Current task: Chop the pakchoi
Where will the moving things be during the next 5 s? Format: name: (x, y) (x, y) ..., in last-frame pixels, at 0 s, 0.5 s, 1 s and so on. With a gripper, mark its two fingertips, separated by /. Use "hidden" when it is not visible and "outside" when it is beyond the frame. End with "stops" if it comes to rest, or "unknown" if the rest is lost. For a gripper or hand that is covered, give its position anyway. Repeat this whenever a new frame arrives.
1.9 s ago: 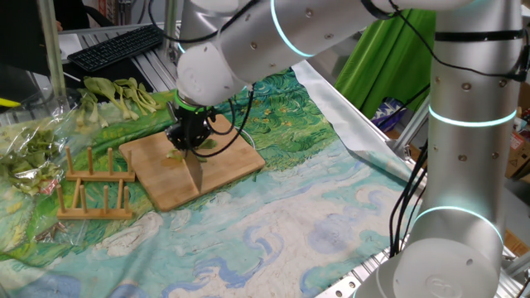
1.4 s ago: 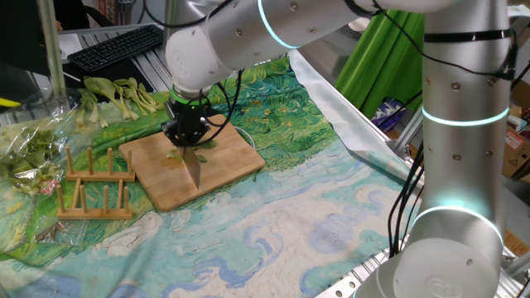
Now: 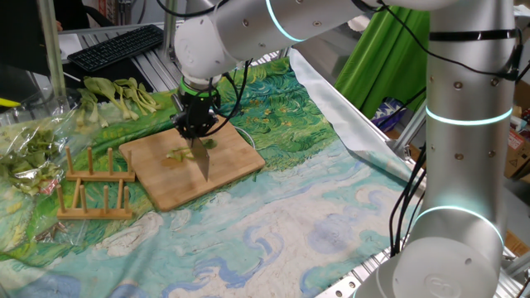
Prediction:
cleaver knife: (196, 147) (196, 149) (196, 151) (196, 153) stops

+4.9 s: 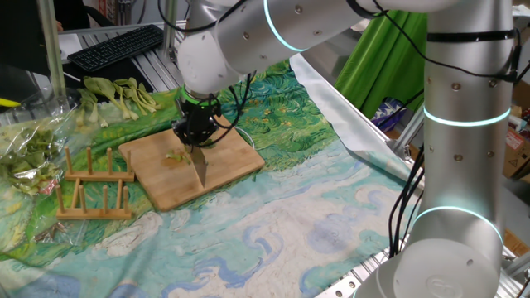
cleaver knife: (195, 156) (195, 156) (194, 156) (194, 156) (195, 155) (198, 152) (200, 149) stops
gripper: (190, 149)/(191, 149) (188, 148)/(189, 148) (189, 151)/(189, 151) (189, 152)/(189, 152) (189, 151)/(190, 151) (193, 148)/(193, 148) (195, 145)/(195, 145) stops

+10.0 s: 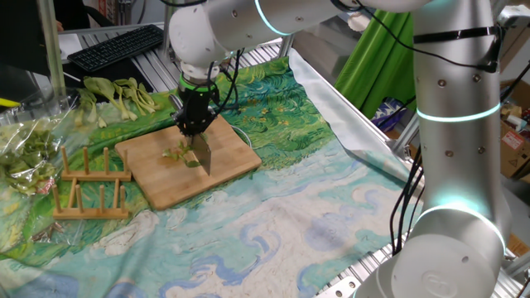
gripper: (190, 142)/(190, 142) (189, 143)/(190, 143) (192, 143)/(192, 143) (192, 143)/(193, 143) (191, 144)/(191, 144) (192, 146)/(193, 146) (192, 145)/(192, 145) (189, 141)/(189, 141) (191, 139)/(191, 139) (194, 136)/(195, 136) (197, 132)/(197, 132)

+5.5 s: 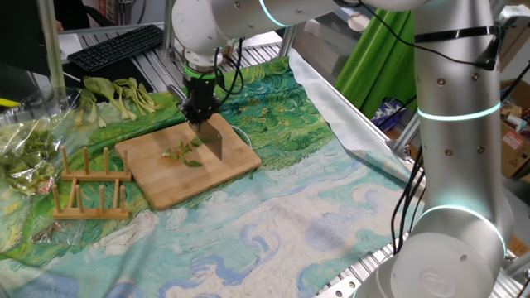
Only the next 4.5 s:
cleaver knife: (204, 131) (202, 134) (202, 135) (205, 140) (205, 144) (202, 139) stops
gripper: (196, 130)/(196, 129) (195, 131)/(196, 131) (193, 134)/(193, 134) (195, 138)/(195, 137) stops

